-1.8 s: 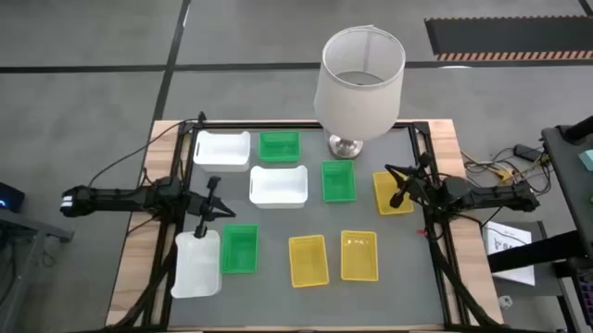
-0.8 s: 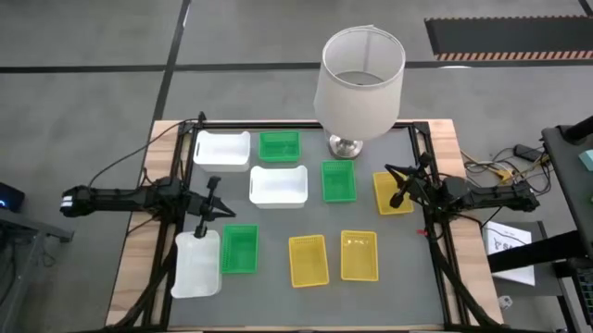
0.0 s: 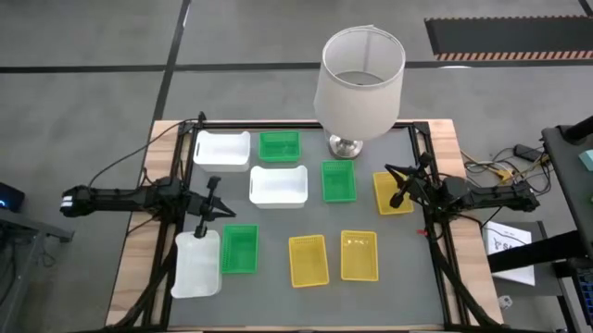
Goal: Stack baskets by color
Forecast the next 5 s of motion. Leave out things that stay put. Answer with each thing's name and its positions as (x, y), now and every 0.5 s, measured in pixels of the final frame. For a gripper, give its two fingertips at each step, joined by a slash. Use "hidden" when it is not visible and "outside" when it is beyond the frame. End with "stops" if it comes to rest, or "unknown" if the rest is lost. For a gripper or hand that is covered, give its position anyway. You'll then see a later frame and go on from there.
robot's left gripper: (237, 217)/(237, 217) (237, 217)/(237, 217) (238, 213)/(238, 213) (233, 215)/(233, 215) (226, 206)/(226, 206) (226, 203)/(226, 203) (232, 195)/(232, 195) (237, 190)/(237, 190) stops
robot's right gripper: (384, 167)/(384, 167) (384, 167)/(384, 167) (384, 167)/(384, 167) (382, 173)/(382, 173) (382, 173)/(382, 173) (382, 173)/(382, 173) (382, 174)/(382, 174) (368, 190)/(368, 190) (356, 211)/(356, 211) (339, 227)/(339, 227) (352, 266)/(352, 266)

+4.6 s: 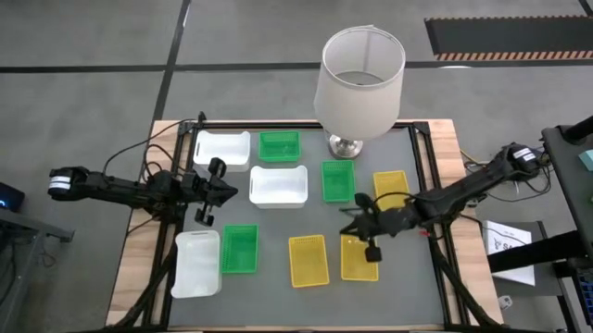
yellow plastic basket: (359, 255) (359, 255) (359, 255) (359, 255) (366, 237) (373, 214) (383, 195) (393, 186) (393, 190) stops
robot's right gripper: (340, 235)/(340, 235) (353, 273)/(353, 273) (360, 285)/(360, 278) (359, 285)/(358, 274) (357, 279)/(357, 279) (376, 251)/(376, 251) (390, 211)/(390, 211) (397, 205)/(397, 205) (395, 207)/(395, 206) (393, 210)/(394, 206) (375, 216)/(375, 216)

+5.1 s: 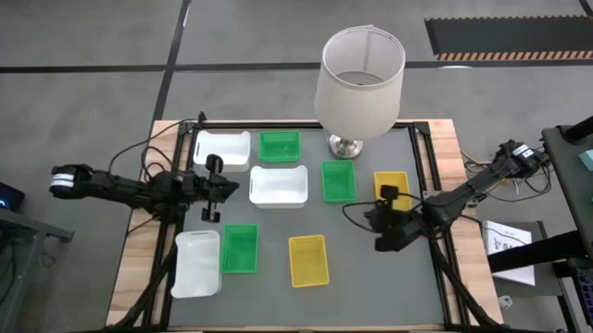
robot's left gripper: (239, 185)/(239, 185) (243, 185)/(243, 185) (247, 182)/(247, 182) (258, 183)/(258, 183) (279, 188)/(279, 188) (289, 188)/(289, 188) (291, 192)/(291, 192) stops
robot's right gripper: (363, 215)/(363, 215) (339, 210)/(339, 210) (342, 205)/(342, 205) (341, 205)/(341, 205) (338, 201)/(338, 201) (344, 199)/(344, 199) (345, 198)/(345, 198) (345, 198)/(345, 198) (345, 198)/(345, 197) (344, 202)/(345, 197) (344, 203)/(345, 198)

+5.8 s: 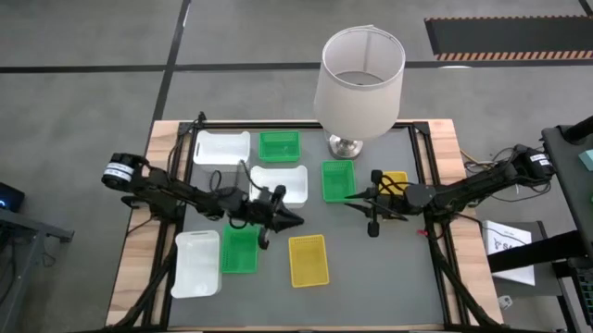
green plastic basket: (240, 249) (240, 249) (240, 249) (240, 249) (240, 249) (250, 253) (262, 257) (273, 257) (277, 239) (279, 227) (279, 226)
robot's left gripper: (304, 223)/(304, 224) (290, 252)/(290, 252) (262, 273)/(262, 273) (240, 276)/(240, 278) (245, 267)/(245, 279) (243, 266)/(242, 276) (251, 278)/(251, 278) (269, 278)/(269, 278) (283, 250)/(283, 250) stops
robot's right gripper: (344, 202)/(344, 198) (344, 202)/(344, 197) (344, 202)/(344, 197) (344, 202)/(344, 197) (344, 202)/(344, 197) (344, 202)/(344, 197) (344, 202)/(344, 197) (332, 227)/(330, 215) (310, 245)/(308, 233) (290, 247)/(288, 235) (288, 243)/(286, 234)

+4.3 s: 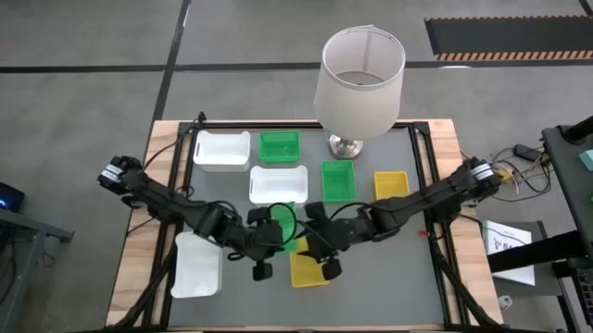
green plastic basket: (279, 228) (279, 227) (280, 226) (281, 222) (282, 218) (304, 201) (333, 182) (338, 178) stops
robot's left gripper: (284, 247)/(284, 247) (284, 246)/(284, 246) (287, 246)/(287, 246) (288, 246)/(287, 249) (286, 235)/(284, 248) (277, 228)/(274, 242) (271, 223)/(269, 237) (272, 220)/(270, 235) stops
robot's right gripper: (298, 250)/(295, 238) (288, 245)/(285, 234) (290, 246)/(287, 240) (289, 243)/(289, 243) (295, 235)/(295, 235) (315, 222)/(315, 222) (344, 202)/(344, 202) (347, 193)/(347, 193) (347, 194)/(347, 191) (345, 197)/(346, 192) (342, 213)/(342, 210)

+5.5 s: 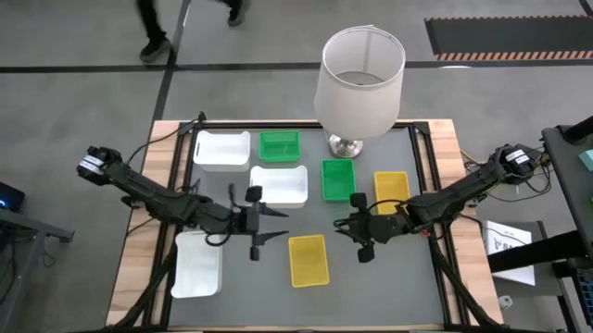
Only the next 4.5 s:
white plastic basket: (279, 187) (279, 187) (279, 187) (276, 182) (242, 149) (223, 134) (219, 137) (220, 145) (221, 149) (221, 150)
robot's left gripper: (289, 215)/(289, 228) (292, 199)/(292, 209) (286, 199)/(286, 205) (279, 199)/(279, 199) (242, 161)/(242, 161) (228, 149)/(228, 149) (225, 156)/(225, 156) (226, 160)/(226, 160) (227, 159)/(227, 164) (229, 156)/(230, 162)

